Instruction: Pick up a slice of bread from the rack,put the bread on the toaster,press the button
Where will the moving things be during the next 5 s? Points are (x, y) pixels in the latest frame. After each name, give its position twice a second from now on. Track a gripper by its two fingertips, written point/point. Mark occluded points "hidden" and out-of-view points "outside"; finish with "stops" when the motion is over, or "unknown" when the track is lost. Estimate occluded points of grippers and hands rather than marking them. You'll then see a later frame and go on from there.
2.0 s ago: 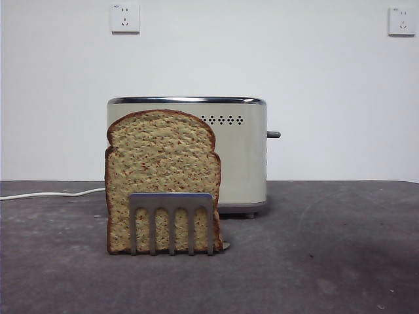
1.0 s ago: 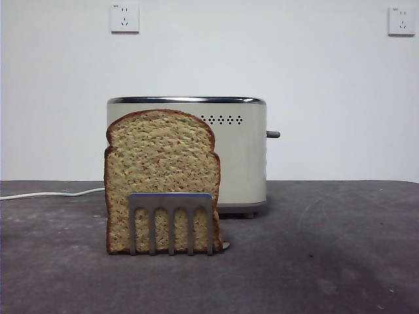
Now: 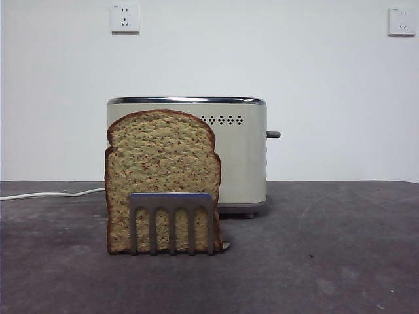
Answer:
slice of bread: (163, 183) (163, 183) (163, 183) (163, 183) (163, 183) (164, 134) (178, 25) (172, 28) (179, 61) (187, 85) (183, 108)
left gripper: outside outside outside (162, 110)/(163, 96) (167, 135)/(167, 130) (167, 89)/(167, 85) outside outside (180, 34)/(180, 32) (193, 59)/(192, 56) (198, 72)/(198, 67)

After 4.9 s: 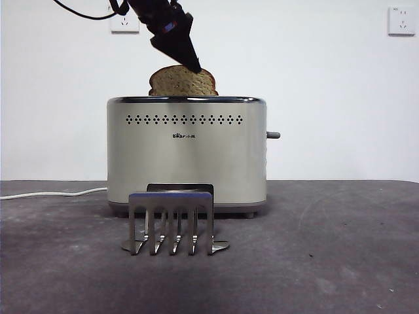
slice of bread: (183, 108) (183, 108) (183, 108) (183, 111) (183, 123) (183, 132) (183, 134) (183, 134) (181, 107) stops
grey toaster lever: (274, 135) (274, 135) (274, 135) (274, 137) (274, 149) (274, 160) (274, 164) (274, 164) (274, 135) stops
right gripper: outside (331, 8)/(331, 6) (295, 66)/(296, 64) (279, 112)/(280, 110) (272, 138)/(273, 136) (268, 153)/(269, 151) (267, 157)/(268, 155) (267, 157)/(268, 155) (291, 64)/(292, 61) (348, 3)/(348, 1) outside

